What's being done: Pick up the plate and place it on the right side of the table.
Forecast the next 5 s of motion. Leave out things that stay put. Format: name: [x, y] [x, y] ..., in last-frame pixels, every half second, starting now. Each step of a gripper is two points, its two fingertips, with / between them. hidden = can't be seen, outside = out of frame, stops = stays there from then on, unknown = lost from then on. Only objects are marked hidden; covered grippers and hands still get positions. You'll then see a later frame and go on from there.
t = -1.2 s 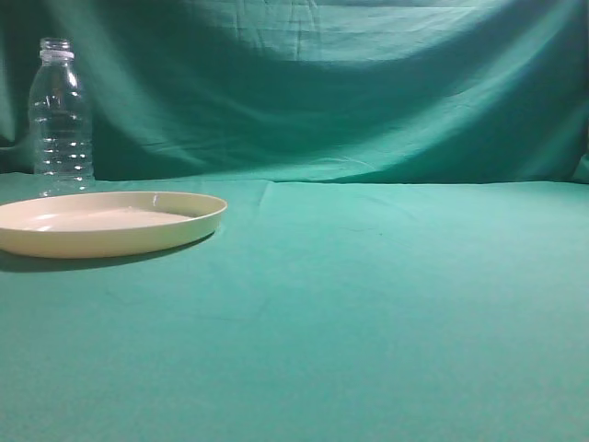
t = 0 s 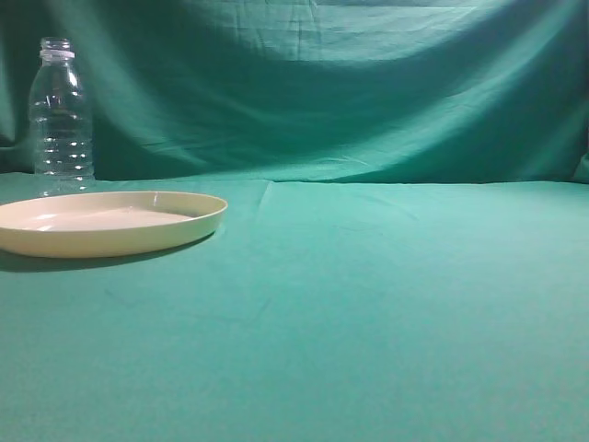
cream round plate: [103, 224] [103, 224] [103, 224] [103, 224] [103, 224] [103, 224] [96, 226] [144, 159] [325, 50] [496, 113] [570, 194]
black robot gripper: outside outside outside outside [233, 141]/[258, 142] [189, 211]/[250, 206] [197, 218]/[227, 220] [239, 136]/[256, 136] outside outside outside

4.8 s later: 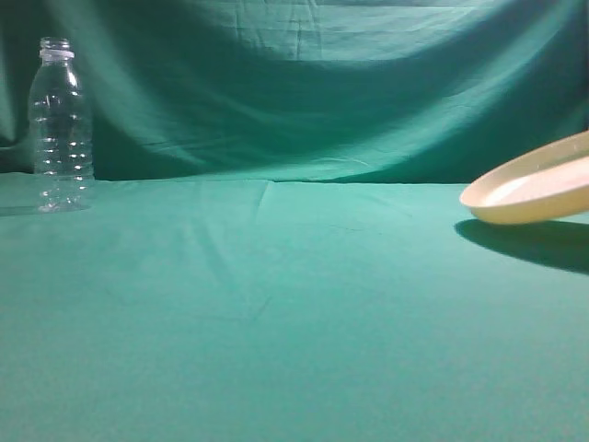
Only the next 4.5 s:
cream round plate: [569, 176] [572, 214] [572, 225] stops

